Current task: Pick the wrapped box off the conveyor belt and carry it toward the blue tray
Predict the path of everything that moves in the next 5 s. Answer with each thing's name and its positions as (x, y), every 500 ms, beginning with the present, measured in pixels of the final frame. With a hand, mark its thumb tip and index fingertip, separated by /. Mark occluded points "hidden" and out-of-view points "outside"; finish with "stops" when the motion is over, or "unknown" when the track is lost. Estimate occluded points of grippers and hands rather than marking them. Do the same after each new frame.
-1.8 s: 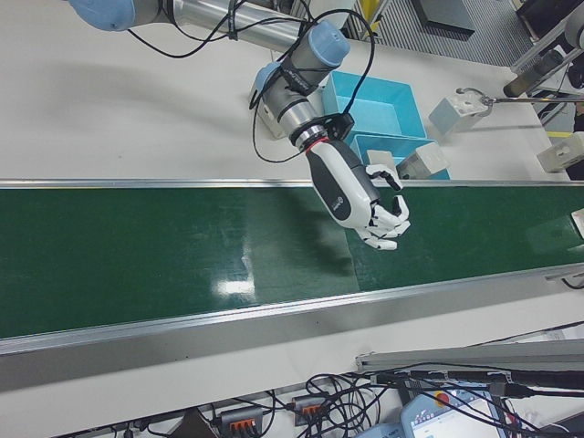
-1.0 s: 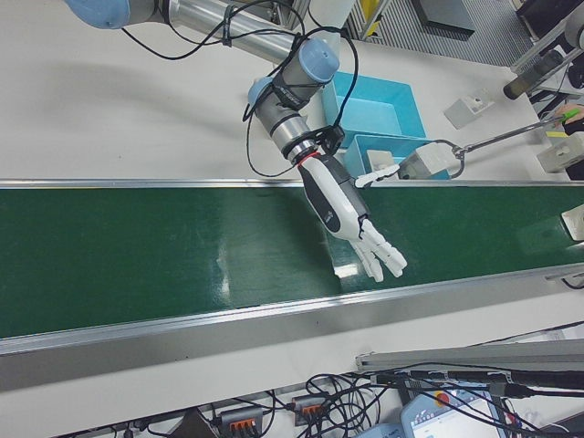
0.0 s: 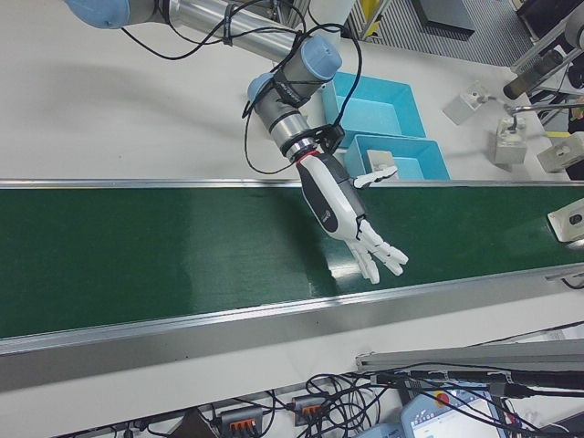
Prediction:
large wrapped white box: (582, 219) (576, 218) (570, 218) (564, 217) (557, 217) (551, 217) (545, 218) (539, 218) (531, 218) (524, 219) (516, 219)
small white box: (511, 141) (517, 146) (523, 151) (529, 156) (529, 156) (529, 156) (529, 156) (530, 156) (532, 157) stops
small white box: (381, 167) (385, 167) (388, 167) (391, 167) (395, 168) (438, 141) (483, 113) (514, 98) (514, 113) (514, 127) (514, 137)
reacher tool with green handle: (557, 109) (530, 116) (503, 122) (476, 128) (483, 134) (513, 119) (544, 102) (552, 92) (506, 94) (461, 96) (427, 100)
white robot hand: (396, 169)/(407, 260) (397, 169)/(408, 259) (398, 170)/(410, 259) (399, 171)/(411, 258) (400, 167)/(413, 259) (401, 166)/(413, 259) (401, 165)/(413, 258) (401, 164)/(414, 257) (403, 162)/(416, 256) stops
human hand: outside outside outside (550, 90)/(550, 109) (547, 96)/(549, 108) outside outside outside outside outside (535, 110)/(525, 121)

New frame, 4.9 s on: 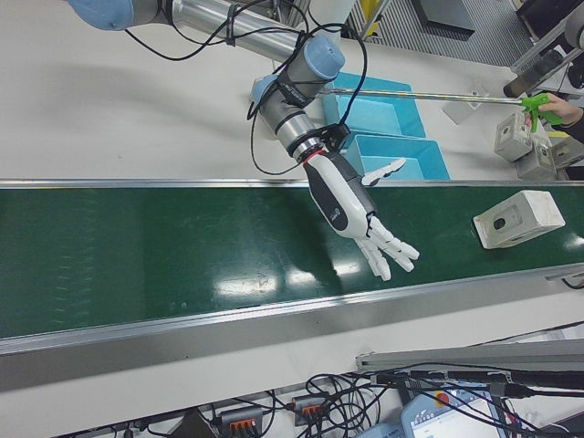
large wrapped white box: (518, 219) (510, 220) (501, 220) (492, 220) (482, 221) (473, 221) (463, 222) (453, 222) (442, 223) (431, 223) (420, 223)
small white box: (536, 159) (536, 159) (536, 159) (536, 159) (536, 159) (536, 159) (539, 161) (545, 165) (551, 169) hidden hidden
small white box: (514, 137) (514, 137) (514, 137) (514, 137) (514, 138) (515, 139) (518, 143) (525, 152) (532, 160) hidden hidden
small white box: (274, 111) (266, 106) (311, 97) (425, 89) (465, 113) (484, 124) (484, 124) (484, 124) (484, 124) (494, 130) (508, 139)
reacher tool with green handle: (429, 98) (420, 106) (451, 103) (532, 87) (546, 102) (540, 90) (519, 75) (500, 78) (480, 82) (474, 83) (474, 83)
white robot hand: (405, 160)/(419, 255) (403, 160)/(416, 255) (401, 160)/(414, 256) (399, 160)/(412, 256) (398, 159)/(410, 254) (396, 160)/(408, 257) (394, 163)/(406, 260) (393, 166)/(405, 261) (392, 169)/(403, 261) (391, 171)/(401, 262) (390, 174)/(399, 264)
human hand: (538, 107)/(527, 119) (527, 118)/(520, 128) (520, 125)/(516, 133) outside outside outside outside outside (547, 152)/(532, 143) (540, 151)/(527, 140) (529, 148)/(521, 136)

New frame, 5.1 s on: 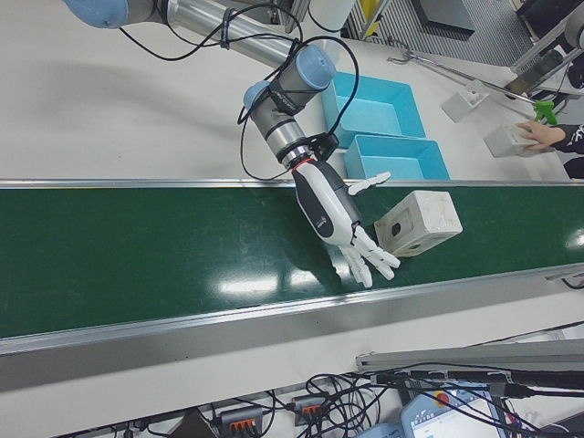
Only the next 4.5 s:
large wrapped white box: (419, 224) (410, 223) (402, 223) (392, 222) (389, 215) (421, 185) (453, 154) (474, 134) (471, 135) (470, 135)
small white box: (465, 101) (470, 106) (475, 110) (509, 132) (557, 162) stops
small white box: (510, 141) (531, 156) (551, 171) (562, 178) stops
white robot hand: (390, 174)/(399, 264) (389, 175)/(398, 264) (389, 176)/(398, 264) (381, 182)/(397, 257) (375, 186)/(400, 242) (412, 152)/(429, 212) (449, 117)/(458, 181) (472, 94)/(477, 160) (466, 96)/(474, 160) (463, 97)/(473, 160)
human hand: (527, 148)/(520, 135) (512, 136)/(505, 121) (496, 124)/(491, 107) (521, 130)/(516, 117) (567, 146)/(562, 142) (560, 148)/(554, 143) (553, 149)/(547, 145) (548, 150)/(542, 146) stops

